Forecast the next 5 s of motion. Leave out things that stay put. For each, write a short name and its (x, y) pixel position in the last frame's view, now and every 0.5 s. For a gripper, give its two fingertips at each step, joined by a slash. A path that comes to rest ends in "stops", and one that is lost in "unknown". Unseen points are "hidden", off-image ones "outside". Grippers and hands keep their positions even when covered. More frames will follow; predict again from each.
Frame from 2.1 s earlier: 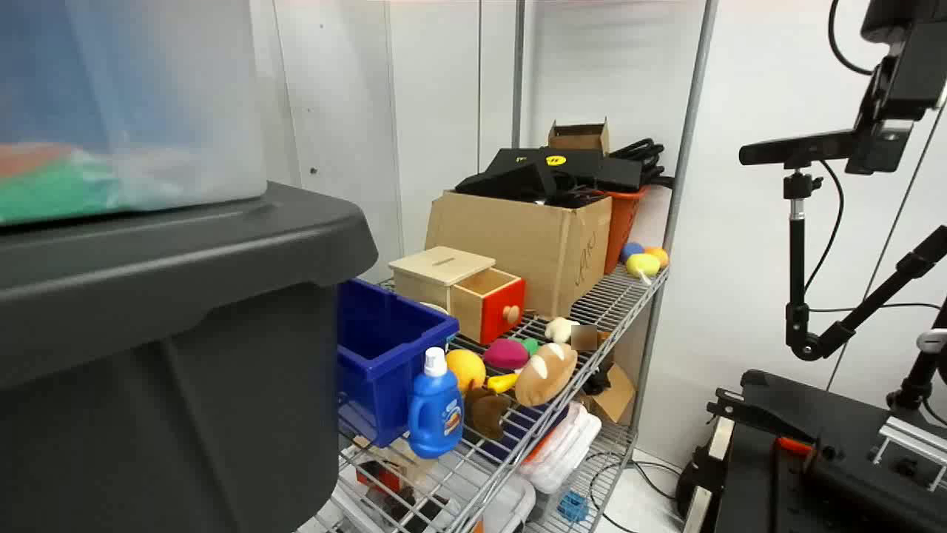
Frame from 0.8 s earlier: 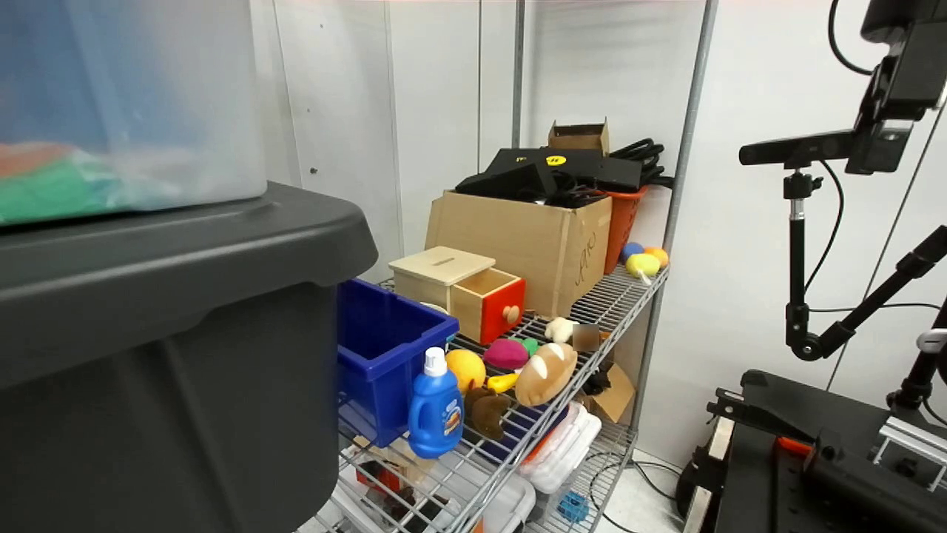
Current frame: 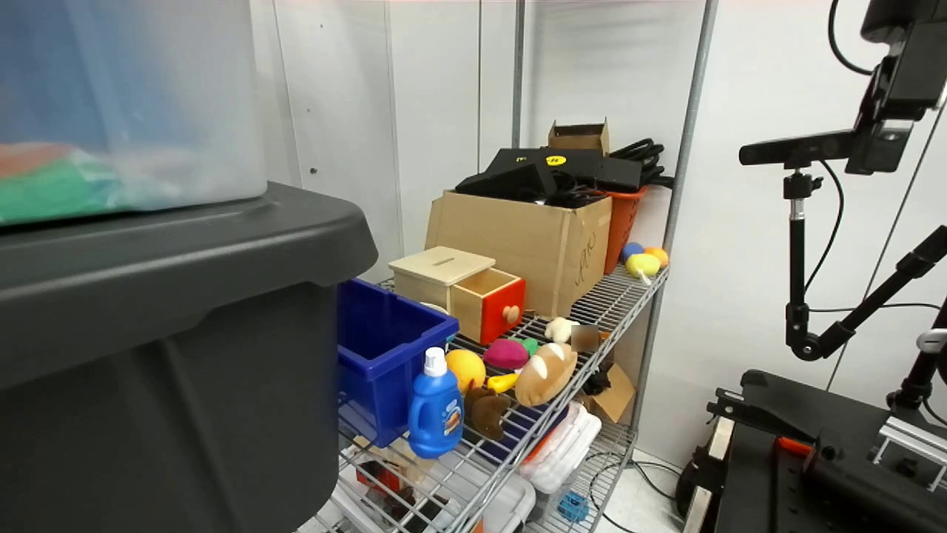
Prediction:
gripper: (859, 175)/(877, 173) (859, 175)/(877, 173) (858, 175)/(877, 173) (850, 168)/(869, 168) (816, 152)/(834, 152) (751, 138)/(764, 139) (728, 145)/(712, 145) (720, 147)/(689, 147) (703, 153)/(664, 156) (706, 158)/(668, 162) (704, 161)/(675, 166)

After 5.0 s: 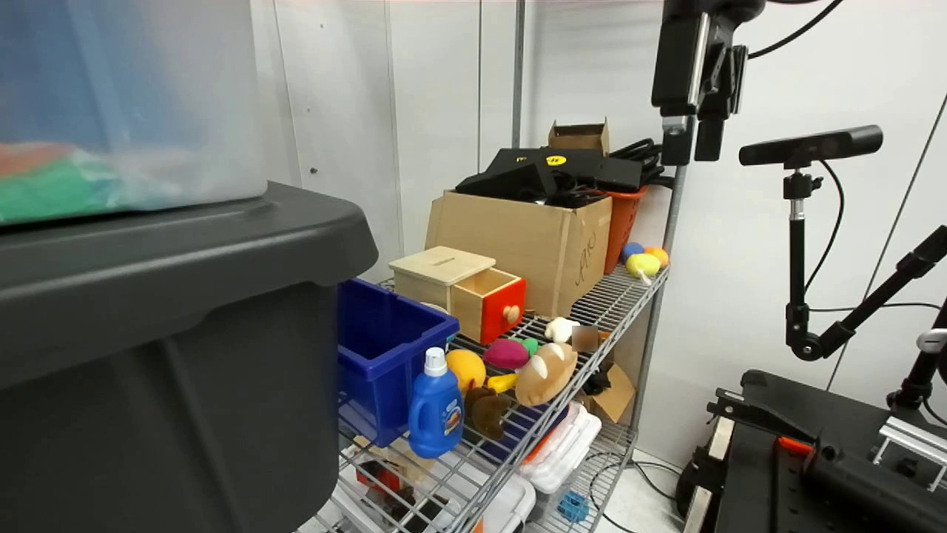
gripper: (704, 161)/(675, 166) (703, 160)/(682, 168) (703, 168)/(686, 183) (702, 170)/(685, 187) (691, 171)/(672, 188) (675, 172)/(657, 189) (654, 175)/(633, 187) (631, 182)/(605, 193) (618, 200)/(589, 214) (619, 217)/(592, 234) (634, 236)/(608, 254)

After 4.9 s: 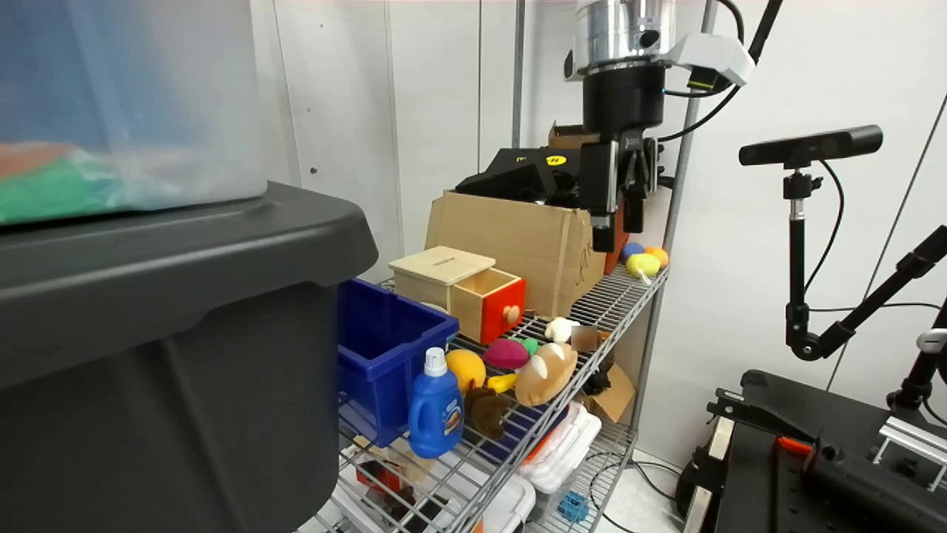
gripper: (631, 232)/(604, 251) (658, 256)/(633, 277) (658, 264)/(632, 285) (640, 270)/(615, 293) (634, 274)/(612, 300) (622, 275)/(600, 302) (607, 274)/(584, 301) (596, 279)/(572, 305) stops

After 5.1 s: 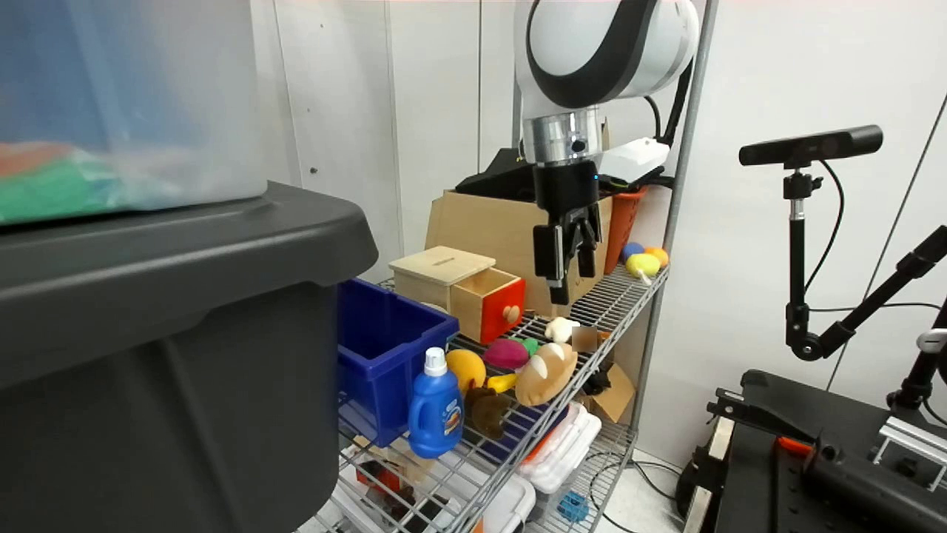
gripper: (586, 277)/(561, 303) (548, 281)/(523, 308) (526, 290)/(500, 318) (526, 290)/(500, 318) (530, 289)/(504, 316) (530, 271)/(503, 296) (524, 272)/(497, 296) (522, 273)/(494, 298) (521, 270)/(494, 295) (519, 255)/(491, 279) (518, 254)/(490, 278)

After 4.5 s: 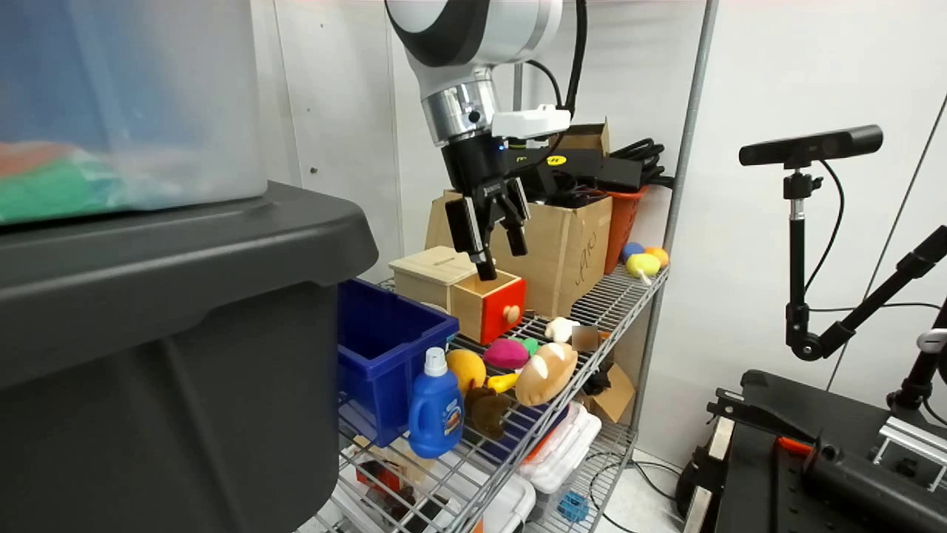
gripper: (519, 255)/(490, 278) (518, 254)/(490, 278) (518, 254)/(490, 278) (518, 254)/(490, 278) (519, 255)/(490, 279) (520, 256)/(491, 280) (513, 262)/(484, 287) (509, 263)/(479, 289) (502, 264)/(472, 289) (495, 267)/(465, 293) (492, 268)/(461, 295)

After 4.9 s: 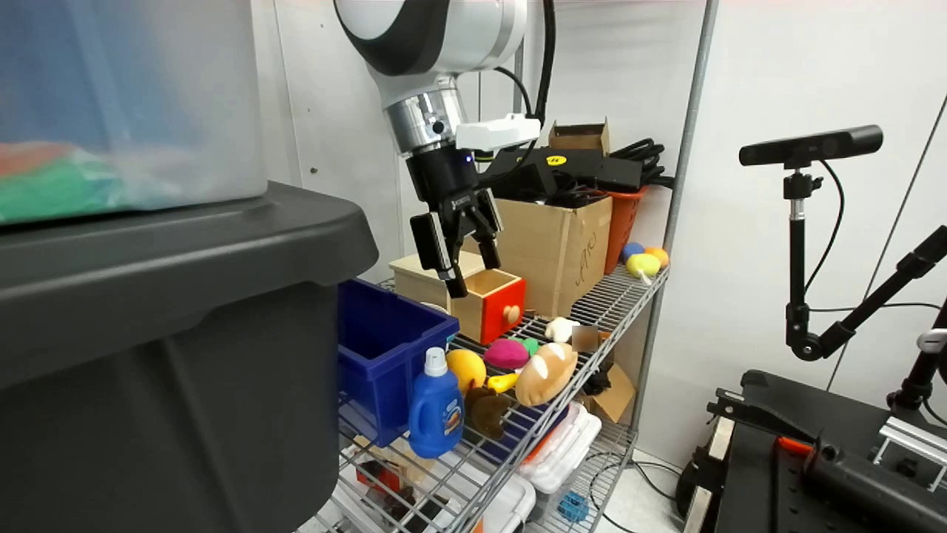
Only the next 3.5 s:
gripper: (492, 268)/(461, 295) (493, 269)/(462, 296) (496, 273)/(465, 301) (491, 263)/(459, 290) (481, 259)/(448, 285) stops

